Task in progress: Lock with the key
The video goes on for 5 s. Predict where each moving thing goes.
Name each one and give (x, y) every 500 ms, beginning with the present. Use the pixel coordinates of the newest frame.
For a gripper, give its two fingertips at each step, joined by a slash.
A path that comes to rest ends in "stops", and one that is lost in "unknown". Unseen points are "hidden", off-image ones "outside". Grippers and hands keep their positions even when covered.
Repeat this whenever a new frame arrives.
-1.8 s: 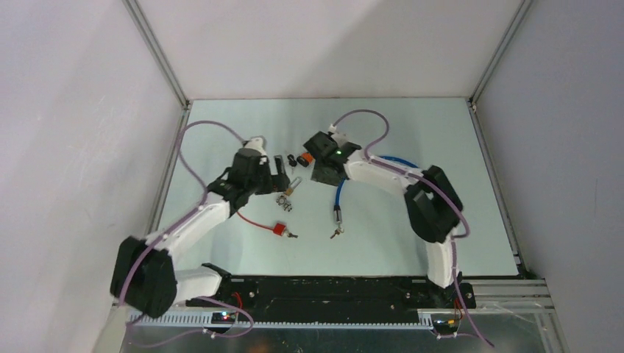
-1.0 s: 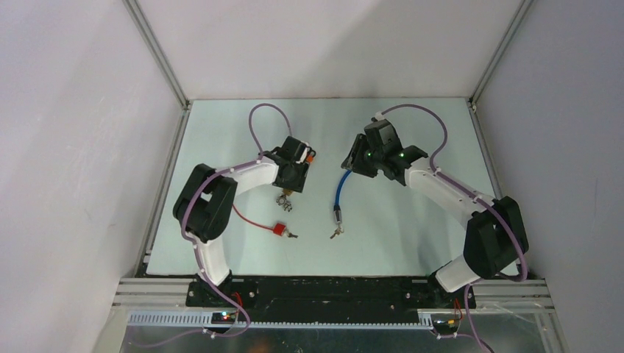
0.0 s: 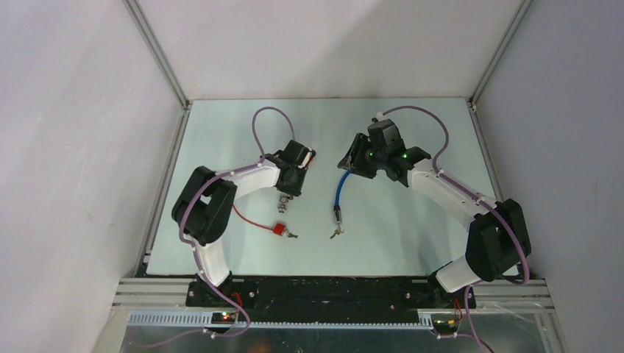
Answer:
brass padlock: hidden hidden (319, 183) (322, 192) (323, 202) (324, 209) (323, 200) (323, 173) (326, 155) stops
key with figurine keychain: (284, 204) (294, 203) (305, 202) (305, 212) (309, 218) hidden (305, 216) hidden hidden hidden (312, 176)
robot's left gripper: (291, 192)/(297, 194) (298, 187)/(304, 190) (309, 187)/(314, 191) (315, 200)/(319, 205) (316, 208)/(318, 214) (315, 208)/(317, 216) (313, 179)/(324, 207) (316, 161)/(327, 182) (325, 159)/(330, 168) (323, 155)/(326, 162) (325, 157)/(326, 157)
robot's right gripper: (339, 165)/(351, 170) (331, 173)/(344, 178) (330, 174)/(337, 167) (335, 192)/(334, 178) (337, 199)/(335, 192) (331, 202)/(331, 202) (330, 194)/(330, 194) (335, 165)/(335, 165) (341, 146)/(341, 146) stops

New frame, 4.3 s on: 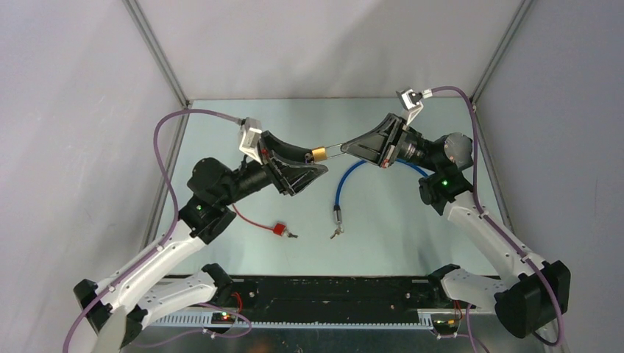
brass padlock: (327, 152) (328, 154) (330, 155) (331, 171) (331, 175) (333, 171) (334, 166) (333, 162) (330, 159) (330, 158) (334, 156)
key with figurine keychain: hidden hidden (312, 176) (311, 190) (311, 193) (312, 191) (314, 188) (316, 185) (318, 182) (318, 181) (323, 180)
robot's left gripper: (321, 154)/(327, 166) (324, 155)/(327, 159) (326, 160)/(326, 160) (327, 174)/(327, 175) (329, 180)/(329, 180) (328, 178)/(328, 179) (330, 171)/(331, 171) (331, 166)/(331, 166) (332, 162)/(332, 162) (330, 161)/(330, 161) (325, 165)/(328, 168)
robot's right gripper: (342, 144)/(342, 144) (342, 147)/(342, 147) (341, 158)/(341, 149) (351, 169)/(352, 160) (348, 172)/(348, 172) (340, 172)/(340, 172) (350, 172)/(355, 159) (347, 150)/(351, 145) (331, 151)/(333, 150) (327, 147)/(329, 147) (331, 144)/(331, 144)

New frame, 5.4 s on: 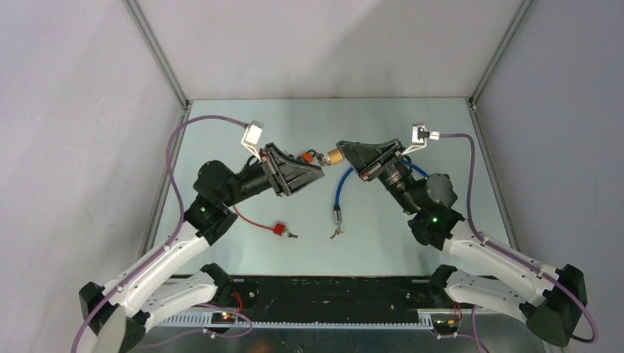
brass padlock: (339, 155) (332, 163) (328, 168) (326, 170) (335, 160) (327, 165) (293, 186) (287, 191) stops
key with figurine keychain: (323, 161) (320, 173) (317, 181) (311, 192) (303, 193) (288, 198) (272, 203) (270, 198) stops
robot's left gripper: (321, 168)/(323, 171) (316, 162)/(325, 175) (319, 176)/(322, 184) (321, 182)/(322, 183) (316, 189)/(316, 189) (292, 179)/(292, 179) (271, 194)/(271, 194) (268, 188)/(272, 187) (256, 178)/(269, 173) (246, 176)/(270, 168) (251, 183)/(275, 177)
robot's right gripper: (339, 142)/(339, 142) (332, 149)/(332, 149) (325, 155)/(325, 155) (321, 157)/(321, 157) (335, 143)/(335, 143) (323, 148)/(323, 148) (287, 179)/(287, 179) (286, 190)/(287, 190) (285, 183)/(298, 185) (326, 158)/(342, 159) (336, 195)/(349, 192)

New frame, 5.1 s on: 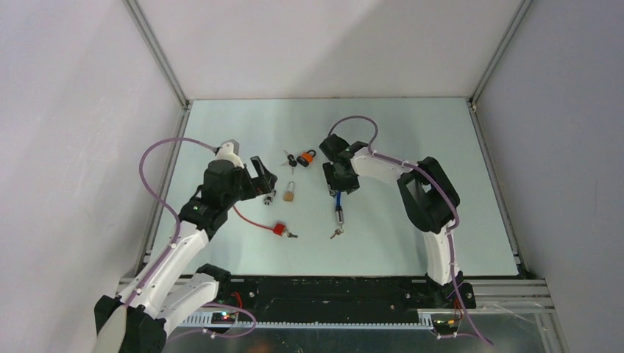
blue cable lock with keys: (373, 182) (368, 179) (357, 175) (349, 172) (345, 170) (340, 164) (332, 154) (333, 155) (334, 156) (333, 152) (338, 147)
robot's left gripper: (251, 183)/(275, 177) (255, 185)/(279, 180) (291, 186)/(313, 189) (314, 178)/(331, 183) (330, 182)/(330, 182) (321, 182)/(321, 182) (318, 157)/(318, 157) (314, 160)/(314, 160) stops
robot's right gripper: (335, 195)/(348, 192) (340, 192)/(340, 192) (332, 166)/(332, 166) (328, 169)/(328, 169) (327, 169)/(329, 170) (365, 152)/(381, 155) (370, 165)/(385, 165) (355, 176)/(367, 174) (350, 183)/(358, 182) (345, 180)/(353, 180) (347, 174)/(349, 174)

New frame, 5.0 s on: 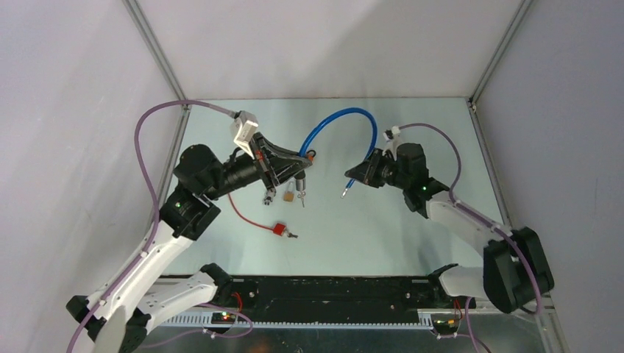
blue cable lock with keys: (338, 146) (354, 134) (368, 138) (378, 160) (378, 155) (376, 149) (373, 138) (367, 130) (357, 119) (354, 117) (349, 124)
robot's left gripper: (311, 159)/(311, 159) (318, 165)/(318, 165) (331, 169)/(331, 169) (330, 189)/(330, 189) (331, 179)/(331, 180) (331, 173)/(331, 173) (333, 163)/(333, 163) (328, 155)/(328, 155) (324, 153)/(324, 153) (321, 155)/(321, 155) (308, 164)/(308, 164)
robot's right gripper: (347, 173)/(349, 173) (348, 157)/(349, 158) (348, 157)/(349, 157) (361, 154)/(361, 153) (350, 159)/(350, 159) (345, 157)/(346, 157) (341, 154)/(341, 154) (339, 149)/(340, 150) (334, 159)/(336, 159) (341, 180)/(344, 166) (332, 193)/(330, 172)

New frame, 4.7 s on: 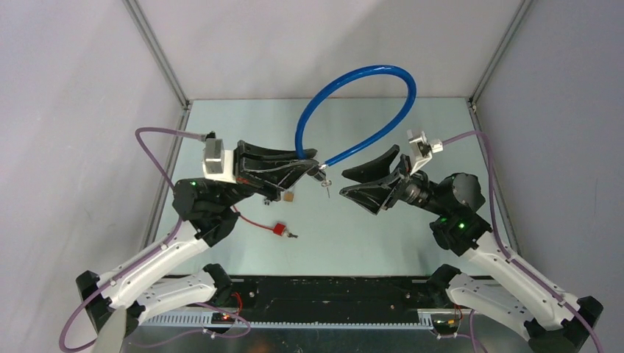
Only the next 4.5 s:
blue cable lock with keys: (353, 117) (346, 129) (344, 132) (342, 130) (326, 116) (329, 112) (339, 121) (319, 121) (287, 116) (317, 126)
robot's left gripper: (315, 156)/(315, 156) (304, 169)/(304, 169) (303, 172)/(303, 172) (302, 171)/(302, 171) (292, 160)/(292, 160) (299, 152)/(299, 152) (313, 164)/(313, 164) (287, 161)/(287, 161) (269, 165)/(269, 166) (288, 170)/(288, 170)
robot's right gripper: (340, 188)/(342, 172) (336, 201)/(328, 175) (323, 197)/(314, 178) (318, 193)/(316, 189) (313, 188)/(313, 188) (314, 185)/(314, 185) (332, 194)/(332, 194) (334, 206)/(334, 206) (329, 216)/(329, 192) (317, 211)/(315, 177)

